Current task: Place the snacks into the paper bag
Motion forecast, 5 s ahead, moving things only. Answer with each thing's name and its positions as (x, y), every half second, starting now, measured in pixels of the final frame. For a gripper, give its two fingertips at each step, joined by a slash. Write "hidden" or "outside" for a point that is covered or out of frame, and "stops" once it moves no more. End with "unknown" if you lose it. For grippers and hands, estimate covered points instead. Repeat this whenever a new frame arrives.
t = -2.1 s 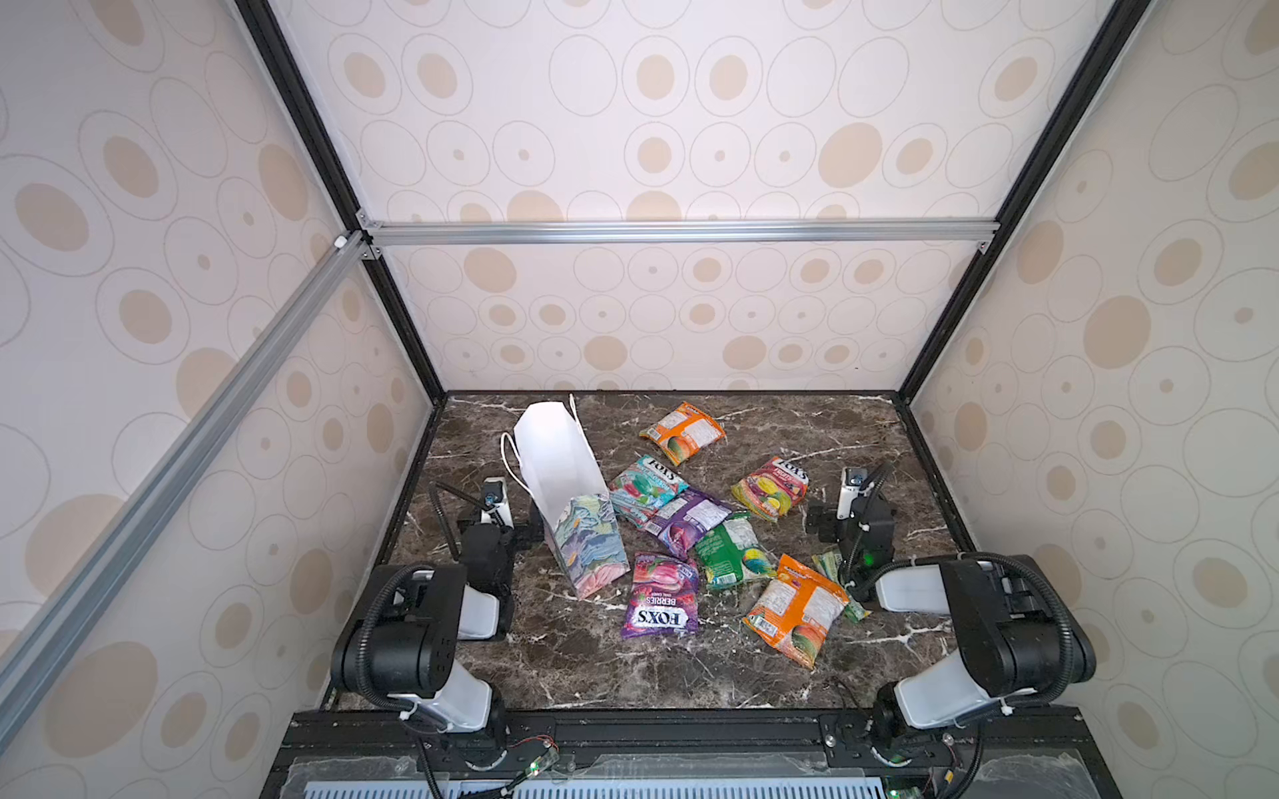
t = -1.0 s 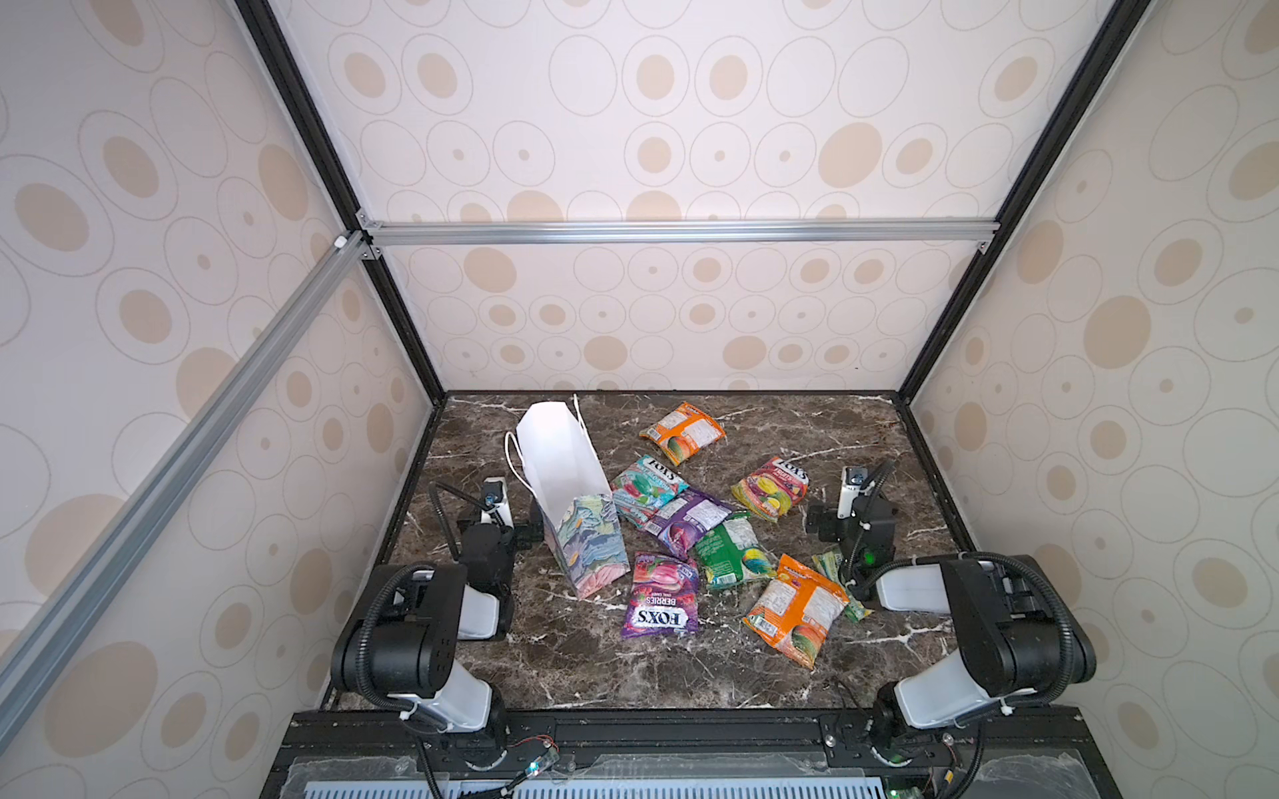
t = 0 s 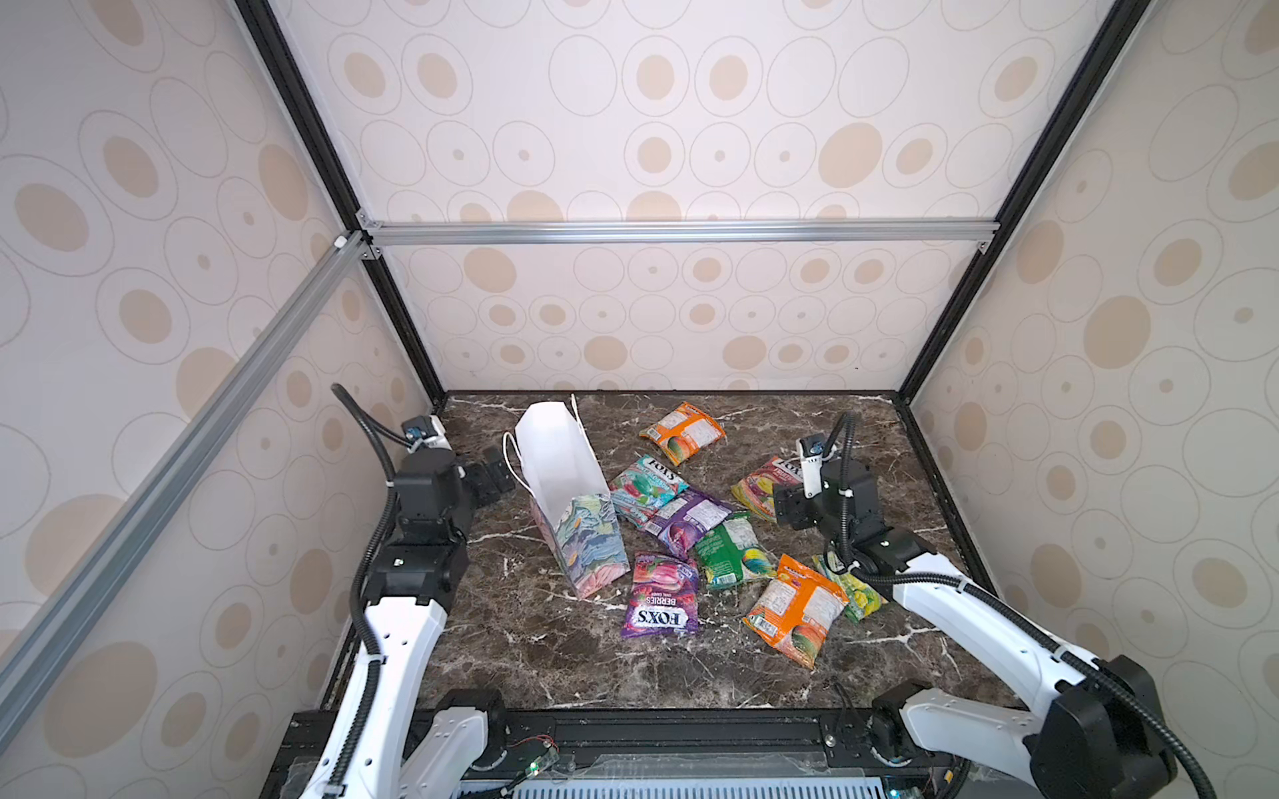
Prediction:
robot's left gripper: (447, 470)/(499, 446) (458, 427)/(514, 408) (474, 452)/(523, 436) (482, 454)/(524, 444) (509, 444)/(515, 443) (533, 427)/(533, 427) (563, 432)/(563, 432) (564, 437)/(565, 437) (554, 438)/(556, 437) (508, 440)/(528, 438) (516, 438)/(517, 438)
robot's right gripper: (776, 485)/(821, 474) (754, 499)/(796, 485) (753, 502)/(795, 486) (761, 507)/(804, 490) (763, 507)/(806, 491) (764, 509)/(807, 493) (761, 509)/(804, 492) (751, 508)/(793, 490) (738, 520)/(777, 504) (723, 521)/(761, 507) (729, 514)/(762, 508)

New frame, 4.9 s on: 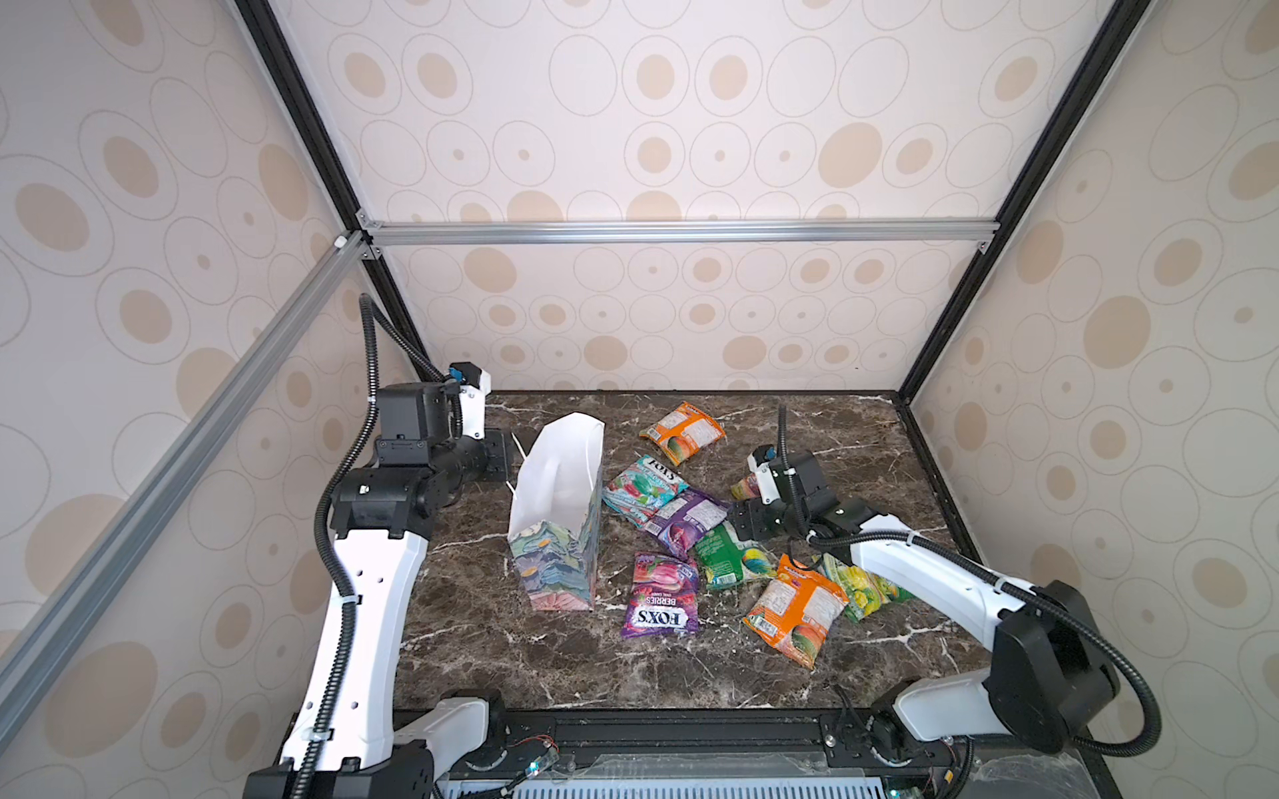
purple candy pouch with white label: (687, 521) (687, 521) (687, 521) (687, 521) (687, 521) (687, 521) (687, 520) (687, 514) (712, 505) (726, 493) (715, 474)
robot's left gripper: (512, 439)/(513, 439) (530, 430)/(531, 430) (545, 434)/(545, 434) (552, 439)/(552, 439) (550, 442)/(551, 442) (548, 441)/(548, 441) (547, 441)/(547, 441) (542, 442)/(542, 442) stops
robot's right gripper: (729, 514)/(765, 506) (716, 517)/(743, 512) (716, 515)/(738, 510) (716, 513)/(732, 509) (721, 507)/(730, 505) (724, 511)/(734, 509) (725, 505)/(725, 505) (726, 498)/(726, 498) (731, 481)/(731, 481) (732, 474)/(732, 474) (719, 452)/(719, 452)

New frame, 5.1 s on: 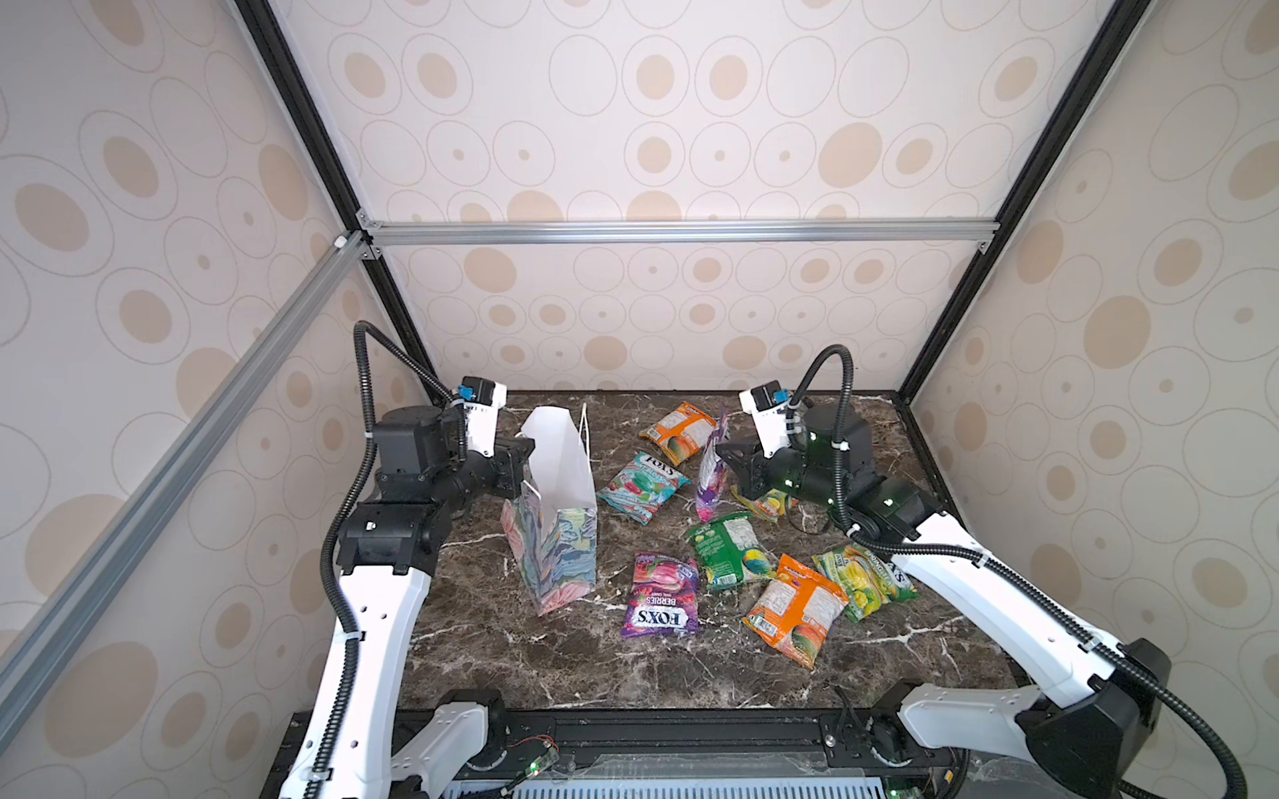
purple candy pouch with white label: (713, 471) (677, 445) (659, 421) (629, 416) (589, 413) (568, 409) (562, 400) (542, 405) (550, 394) (550, 428) (550, 463)
robot's right gripper: (717, 447)/(717, 447) (680, 431)/(680, 431) (654, 410)/(654, 410) (625, 407)/(625, 407) (579, 401)/(579, 401) (556, 390)/(556, 390) (544, 389)/(544, 389) (531, 395)/(531, 395) (533, 384)/(533, 384) (532, 408)/(532, 408) (542, 452)/(542, 452)

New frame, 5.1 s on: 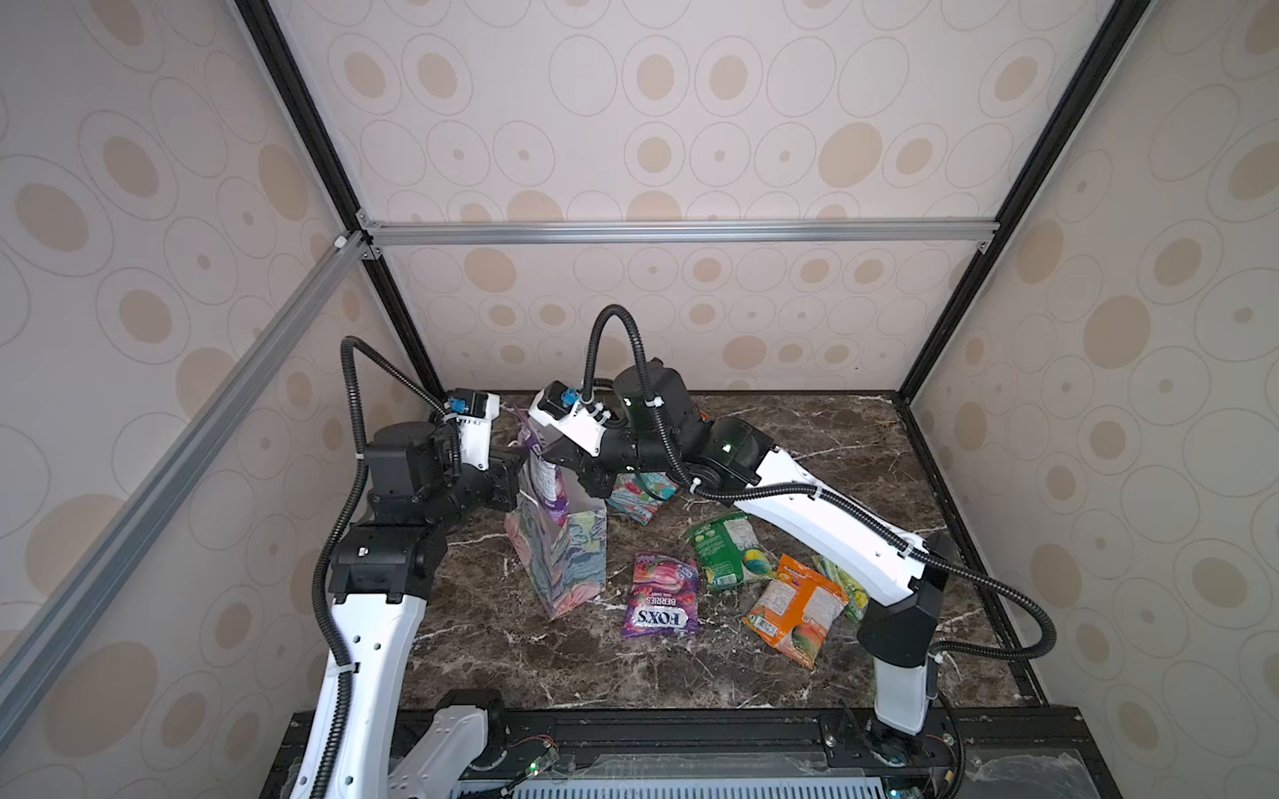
purple candy pouch with white label: (550, 467) (562, 483) (564, 497) (566, 516) (566, 547) stops
robot's right gripper: (543, 455)/(543, 455) (557, 461)/(557, 461) (562, 475)/(562, 475) (551, 483)/(554, 479) (550, 471)/(558, 458) (593, 448)/(620, 423) (589, 459)/(616, 435) (584, 461)/(596, 450) (596, 462)/(596, 462) (584, 477)/(588, 472) (585, 501)/(607, 473)

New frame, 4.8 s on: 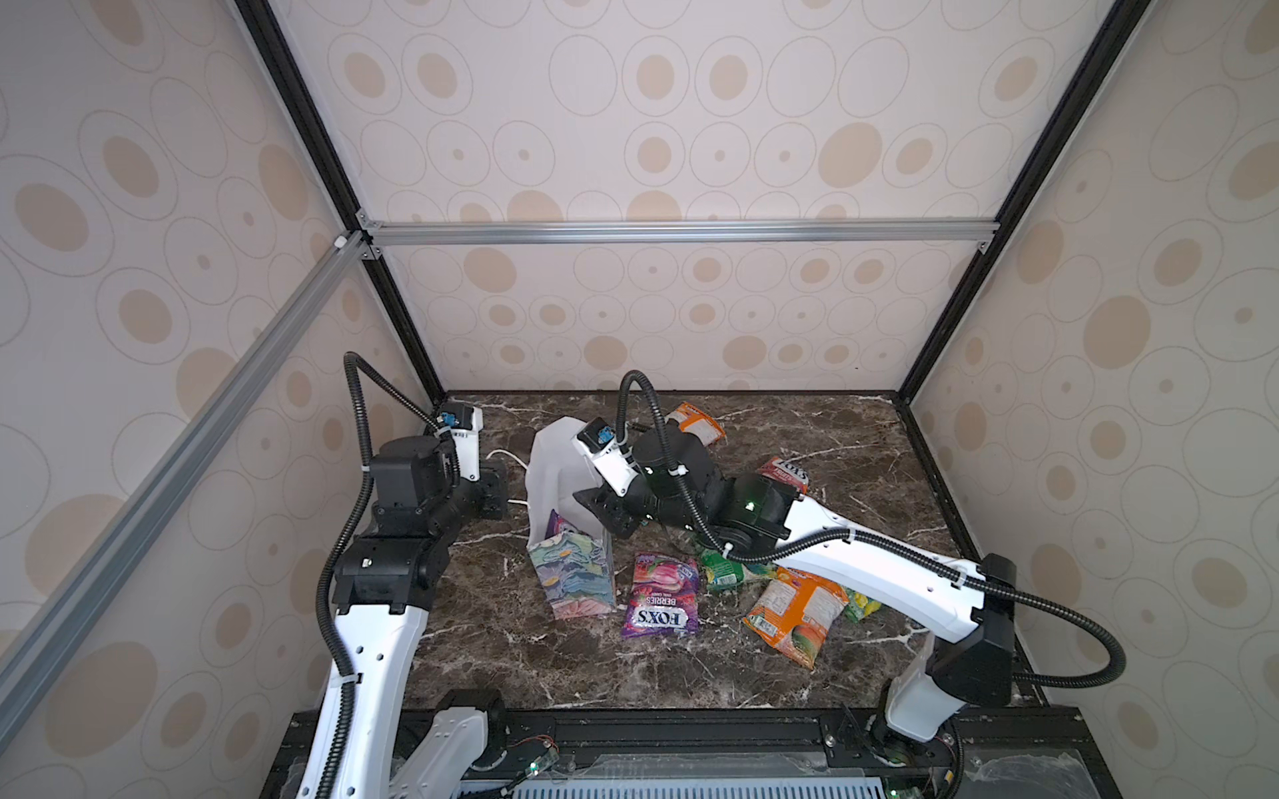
robot's right gripper: (575, 494)/(595, 471) (654, 494)/(682, 465) (700, 582)/(730, 568) (703, 616)/(729, 604) (686, 615)/(710, 604) (680, 618)/(704, 607) (677, 612)/(695, 605) (679, 611)/(692, 607) (686, 606)/(686, 606) (687, 605)/(687, 605) (688, 594)/(688, 594)

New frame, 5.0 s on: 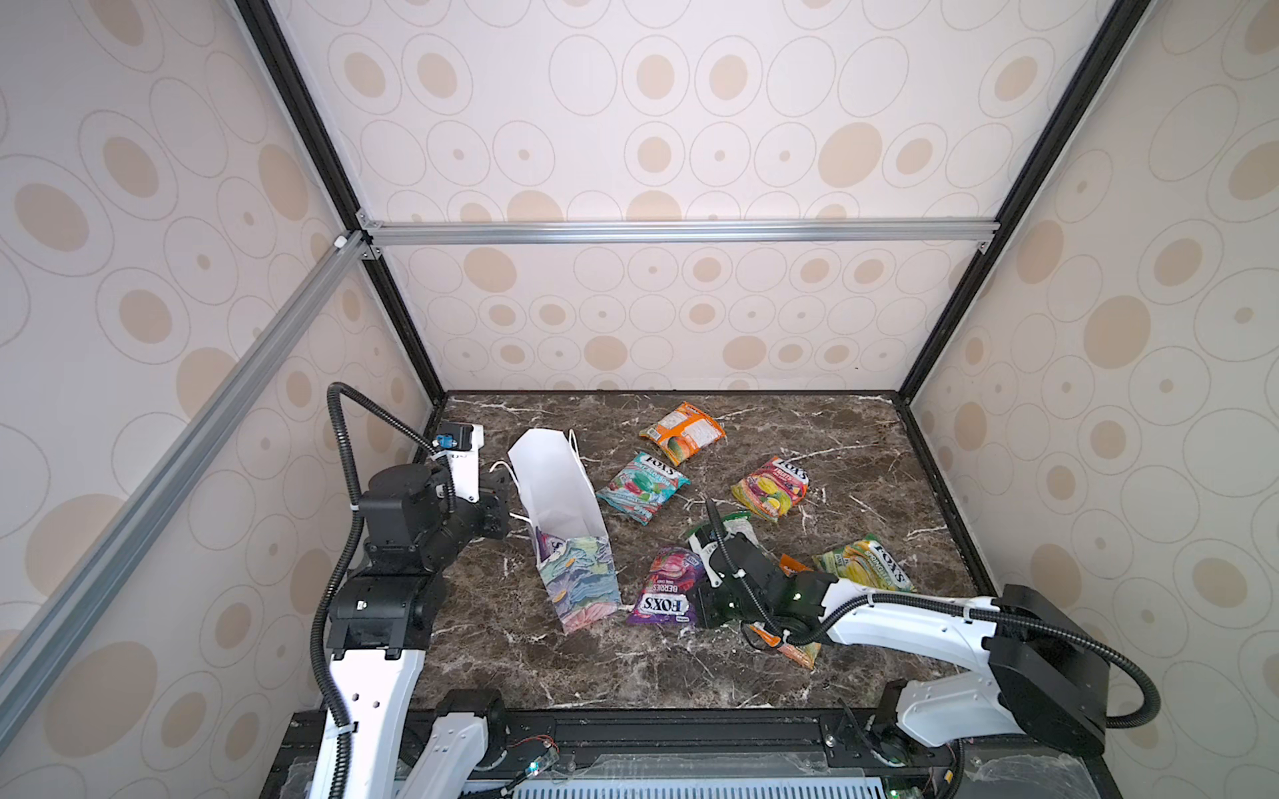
purple Fox's berries candy pouch: (669, 587) (672, 576) (674, 564) (673, 548) (668, 525) (663, 501) (649, 478) (620, 448) (582, 456) (572, 485) (572, 499)
robot's right gripper: (688, 594)/(688, 594) (687, 581)/(687, 581) (689, 573)/(689, 573) (684, 546)/(684, 546) (687, 537)/(687, 537) (681, 508)/(681, 508) (664, 478)/(664, 478) (639, 442)/(639, 442) (597, 443)/(597, 443) (572, 482)/(572, 482) (576, 478)/(576, 478)

